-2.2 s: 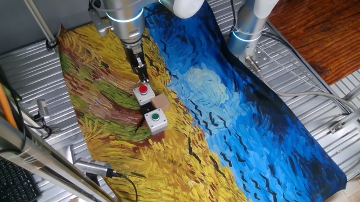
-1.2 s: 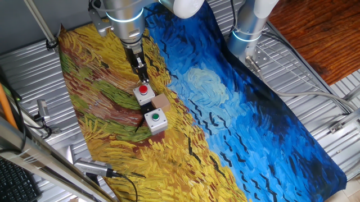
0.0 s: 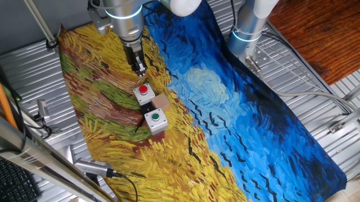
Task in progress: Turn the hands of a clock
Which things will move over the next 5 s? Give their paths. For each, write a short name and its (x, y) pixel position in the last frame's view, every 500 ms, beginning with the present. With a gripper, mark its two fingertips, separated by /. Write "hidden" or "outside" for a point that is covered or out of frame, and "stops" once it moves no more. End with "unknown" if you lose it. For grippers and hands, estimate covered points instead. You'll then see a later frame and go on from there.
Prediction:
gripper: (140, 78)/(136, 71) (138, 75)/(138, 75) (138, 74)/(138, 74) (129, 70)/(129, 70) (116, 66)/(116, 66) stops

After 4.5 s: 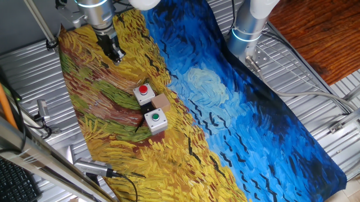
gripper: (116, 64)/(116, 64) (117, 64)/(117, 64) (116, 80)/(116, 80) (121, 101)/(121, 101) (121, 101)/(121, 101) (128, 113)/(128, 113) (133, 124)/(133, 124) (133, 125)/(133, 125) (137, 134)/(137, 134) (141, 136)/(141, 136) (141, 135)/(141, 135)

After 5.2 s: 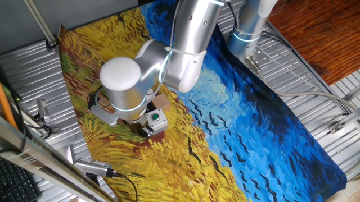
gripper: (140, 135)/(140, 135) (141, 135)/(141, 135) (140, 136)/(140, 136) (139, 132)/(139, 132) (135, 128)/(135, 128) (133, 123)/(133, 123) (132, 118)/(132, 118) (132, 126)/(132, 126) (135, 130)/(135, 130) (136, 131)/(136, 131) (135, 128)/(135, 128)

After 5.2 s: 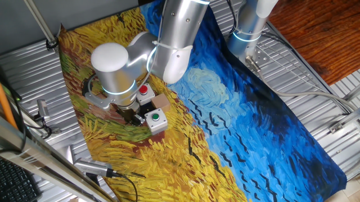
black clock hand: (136, 120) (134, 118) (134, 118) (134, 118) (134, 117) (134, 115) (134, 113) (134, 111) stops
gripper: (135, 126)/(135, 126) (134, 122)/(134, 122) (134, 122)/(134, 122) (133, 124)/(133, 124) (133, 121)/(133, 121) (134, 116)/(134, 116) (135, 113)/(135, 113) stops

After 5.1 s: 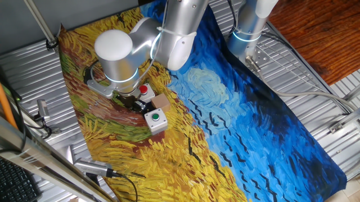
gripper: (134, 111)/(134, 111) (133, 112)/(133, 112) (125, 110)/(125, 110) (114, 103)/(114, 103) (114, 102)/(114, 102) (109, 95)/(109, 95) (100, 87)/(100, 87) (100, 87)/(100, 87) (95, 81)/(95, 81) stops

